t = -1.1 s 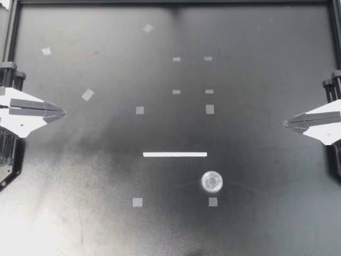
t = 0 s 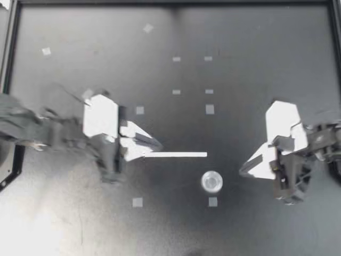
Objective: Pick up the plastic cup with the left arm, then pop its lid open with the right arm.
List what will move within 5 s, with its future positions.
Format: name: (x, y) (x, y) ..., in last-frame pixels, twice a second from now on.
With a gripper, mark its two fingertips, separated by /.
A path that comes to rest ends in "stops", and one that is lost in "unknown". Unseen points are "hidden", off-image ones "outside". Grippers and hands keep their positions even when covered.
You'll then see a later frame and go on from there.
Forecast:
clear plastic cup: (212, 182) (212, 182) (212, 182) (212, 182) (212, 182) (212, 183) (214, 184) (214, 183) (194, 148) stops
clear round plastic lid: (212, 182) (212, 182) (212, 182) (212, 182) (212, 182) (216, 183) (221, 184) (221, 184) (196, 146) stops
left gripper: (162, 146)/(161, 148) (179, 157)/(178, 172) (194, 167)/(194, 191) (205, 172)/(205, 195) (211, 173)/(211, 197) (213, 174)/(214, 198) (215, 175)/(216, 197) (216, 178)/(217, 194) (200, 141)/(201, 158) stops
right gripper: (239, 171)/(240, 173) (228, 175)/(228, 177) (218, 179)/(219, 181) (218, 179)/(219, 181) (219, 181)/(220, 183) (220, 183)/(221, 185) (222, 185)/(222, 187) (222, 185)/(223, 187) (233, 157)/(232, 165) (224, 153)/(225, 160) (216, 150)/(217, 154)

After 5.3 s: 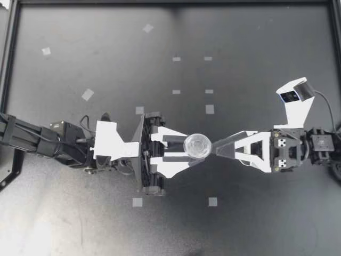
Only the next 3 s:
clear plastic cup: (197, 148) (198, 151) (199, 154) stops
clear round plastic lid: (198, 146) (173, 198) (149, 250) stops
left gripper: (202, 142)/(204, 159) (203, 146)/(205, 163) (204, 149)/(205, 167) stops
right gripper: (211, 148)/(212, 151) (225, 133)/(232, 149) (239, 119)/(251, 147) (244, 118)/(251, 147) (248, 116)/(250, 146) stops

